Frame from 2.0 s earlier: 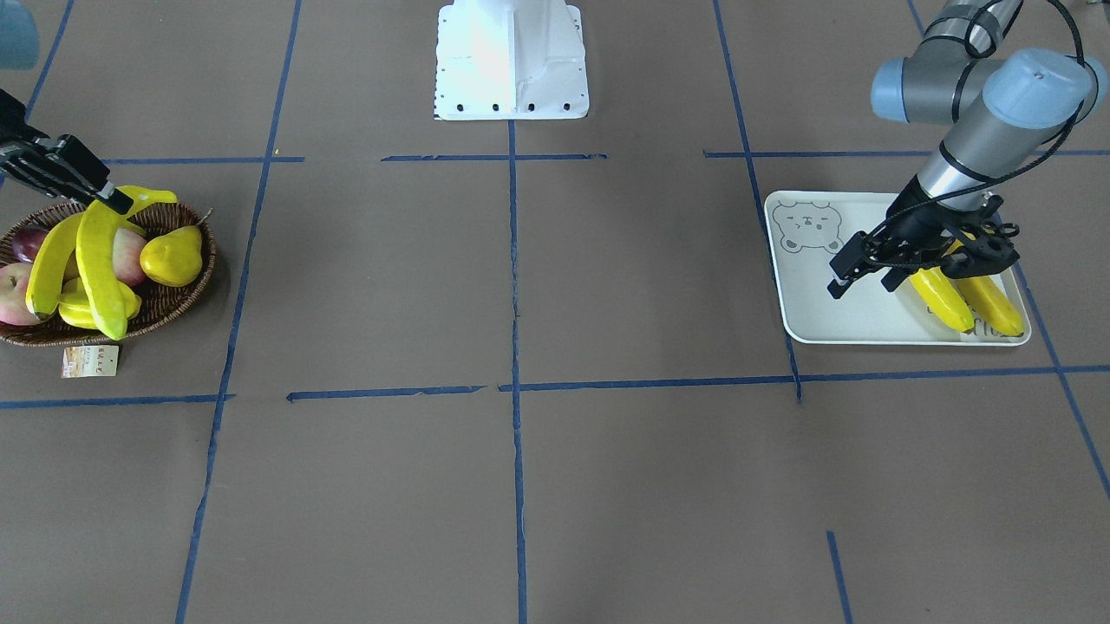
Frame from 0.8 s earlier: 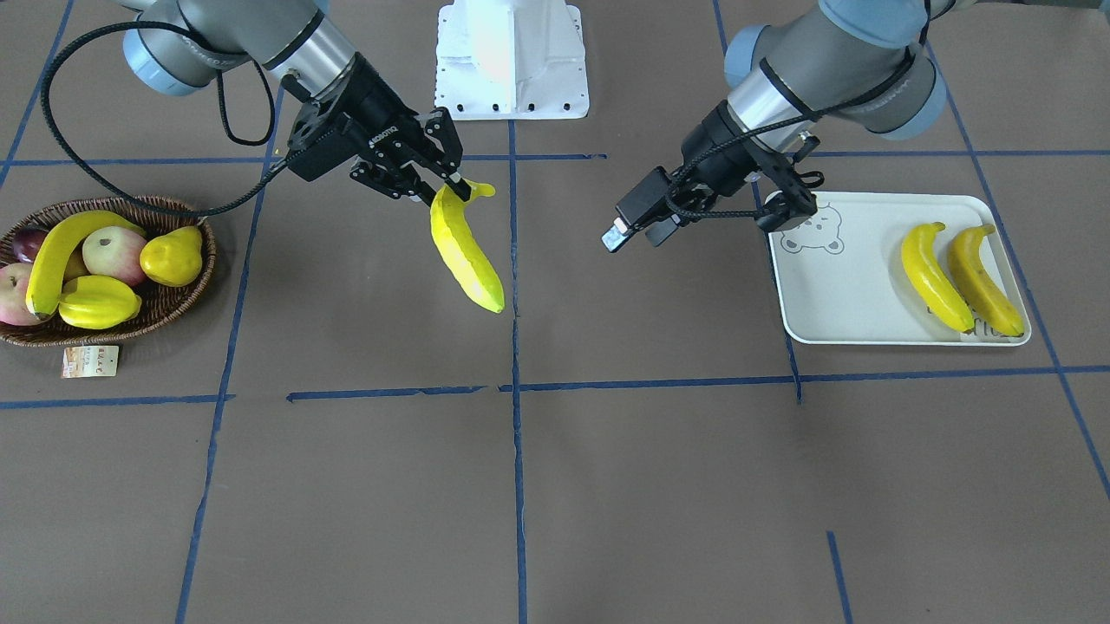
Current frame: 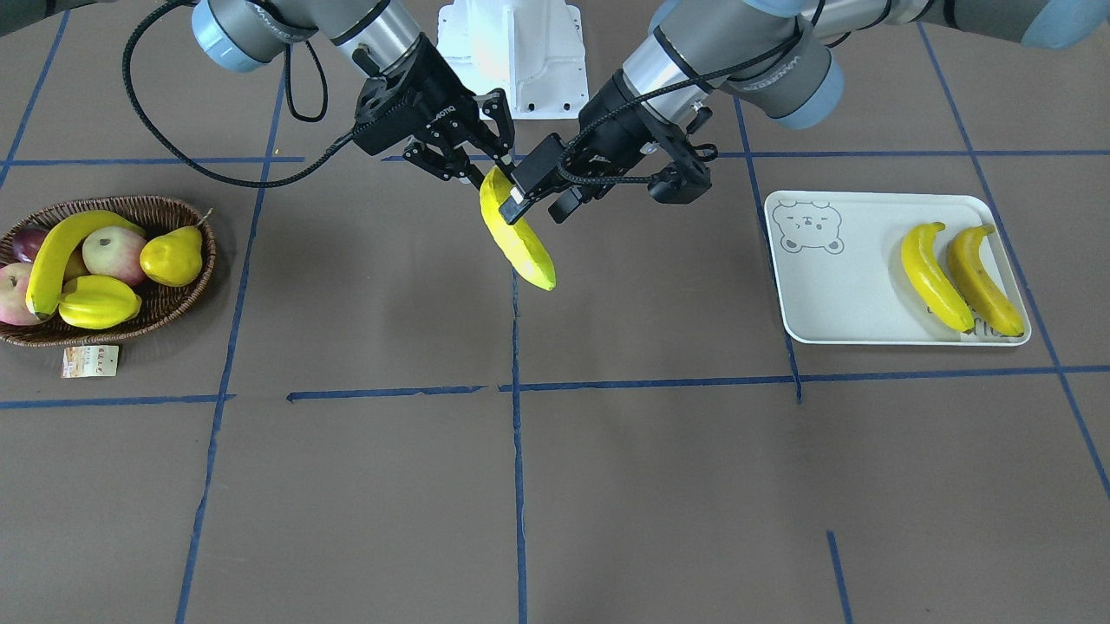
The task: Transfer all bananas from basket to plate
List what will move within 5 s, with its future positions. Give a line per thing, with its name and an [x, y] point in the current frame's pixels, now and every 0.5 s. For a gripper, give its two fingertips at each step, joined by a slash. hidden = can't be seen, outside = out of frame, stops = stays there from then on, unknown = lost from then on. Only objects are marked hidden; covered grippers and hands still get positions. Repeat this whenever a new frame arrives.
long greenish-yellow banana: [513, 231] [516, 227] [516, 225] [515, 222] [607, 259] [737, 268] [875, 270] [889, 280] stops
robot's left gripper: [553, 218]/[508, 219] [535, 230]/[491, 232] [516, 234]/[489, 235] [514, 238]/[497, 238] [589, 272]/[570, 274] [798, 301]/[780, 305] [895, 288]/[877, 293] [916, 287]/[885, 299] [917, 279]/[867, 295] [888, 273]/[835, 281] [801, 280]/[750, 287]
robot's right gripper: [515, 180]/[491, 191] [517, 177]/[493, 189] [518, 175]/[494, 187] [528, 144]/[473, 176] [517, 129]/[458, 162] [497, 130]/[437, 162] [492, 135]/[432, 165] [491, 136]/[431, 166] [470, 144]/[409, 172] [310, 166]/[248, 183] [175, 185]/[111, 204]

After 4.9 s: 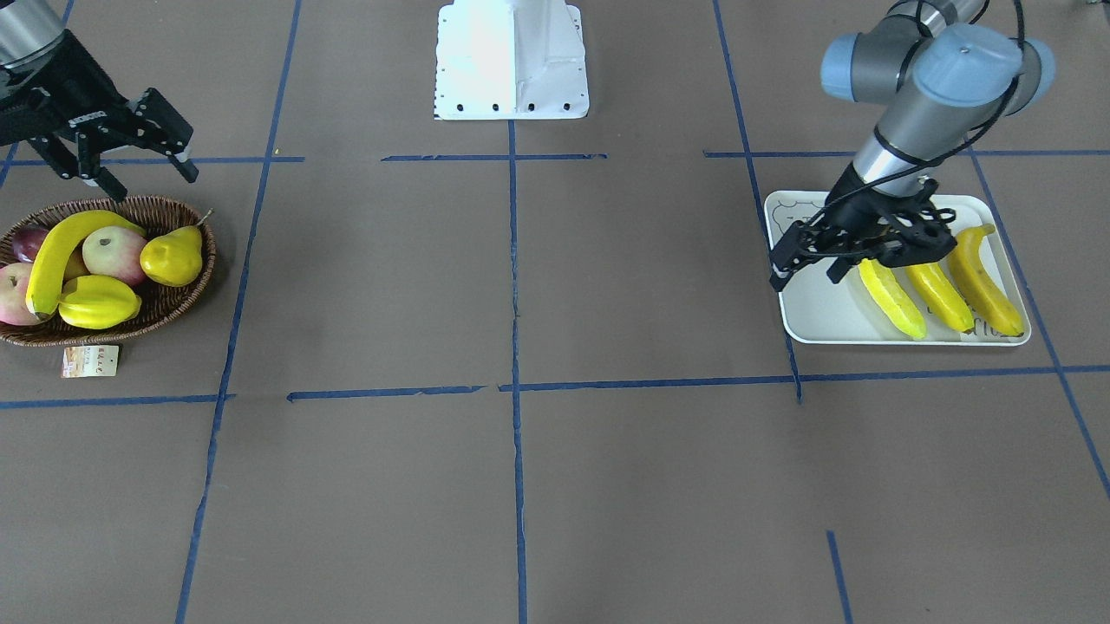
curved dark-tipped yellow banana: [64, 251] [64, 251] [64, 251] [64, 251] [66, 251] [68, 251] [107, 249] [148, 246] [203, 243] [329, 235] [456, 227]
robot's left gripper: [827, 280]/[775, 287] [761, 276]/[710, 284] [754, 275]/[704, 283] [749, 277]/[698, 285] [748, 278]/[697, 286] [748, 279]/[698, 287] [745, 279]/[695, 287] [739, 281]/[688, 289] [701, 274]/[651, 280] [646, 252]/[601, 251] [580, 230]/[531, 222]
robot's right gripper: [193, 180]/[128, 198] [128, 196]/[70, 216] [83, 206]/[23, 220] [85, 227]/[26, 240] [93, 238]/[36, 251] [85, 242]/[59, 248] [67, 223]/[43, 231] [46, 199]/[25, 213] [225, 236]/[202, 252] [414, 232]/[390, 248] [501, 209]/[475, 225]

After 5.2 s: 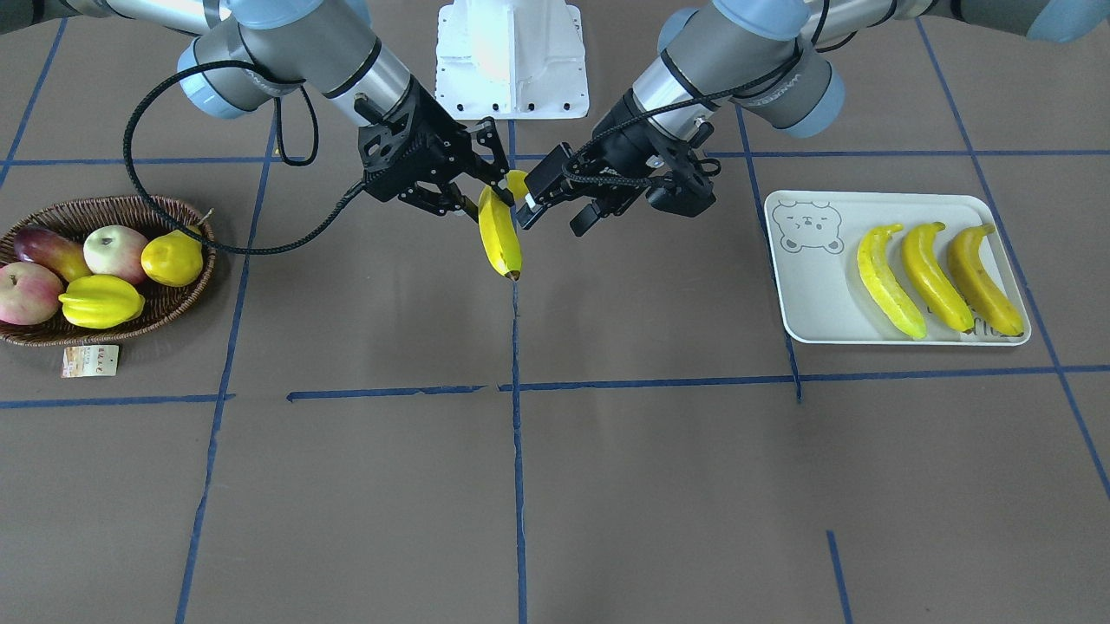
curved dark-tipped yellow banana: [501, 224] [512, 210] [513, 207] [516, 209] [519, 213] [522, 217] [621, 242] [750, 263] [803, 264] [826, 259] [824, 272]
robot's left gripper: [572, 231]/[522, 224] [552, 239]/[502, 233] [538, 229]/[487, 222] [526, 228]/[488, 223] [518, 233]/[500, 230] [526, 241]/[508, 238] [607, 282]/[591, 283] [758, 298]/[744, 302] [848, 285]/[834, 289] [835, 281]/[821, 286] [847, 279]/[811, 290]
robot's right gripper: [511, 202]/[485, 219] [522, 183]/[497, 201] [523, 181]/[498, 199] [521, 182]/[496, 200] [521, 175]/[486, 201] [523, 153]/[467, 194] [494, 131]/[434, 169] [444, 158]/[381, 191] [422, 179]/[357, 209] stops

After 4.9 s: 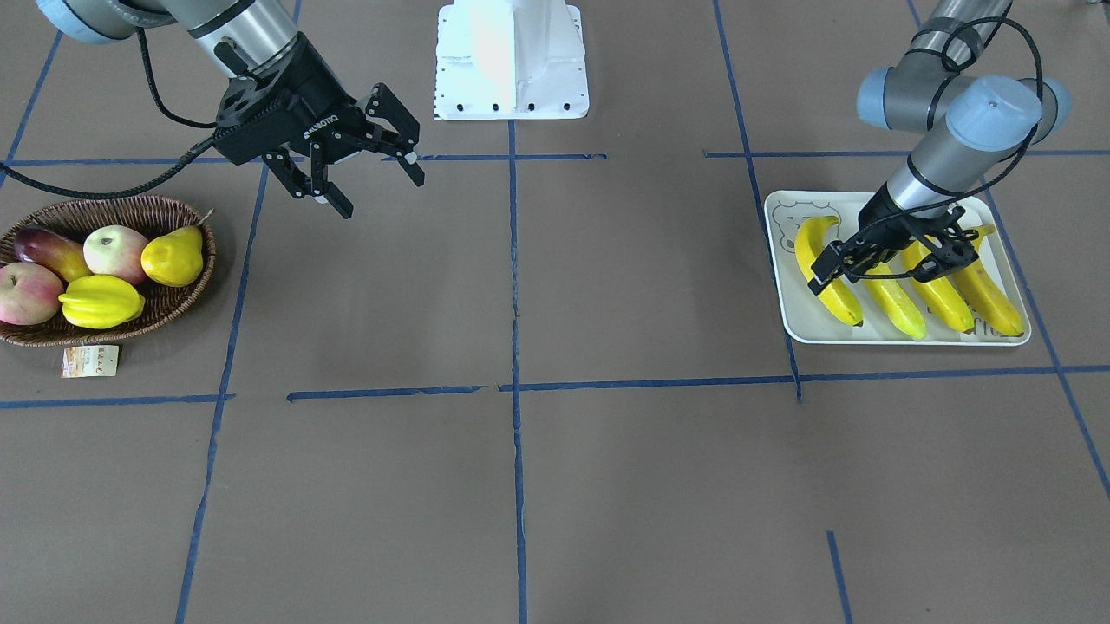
robot's left gripper: [845, 280]/[813, 290] [857, 279]/[814, 289] [959, 300]/[904, 305] [1087, 293]/[1018, 294] outside outside outside stops
robot's right gripper: [420, 183]/[354, 213] [405, 199]/[338, 226] [309, 251]/[231, 269] [91, 298]/[2, 321] outside outside outside outside outside outside outside

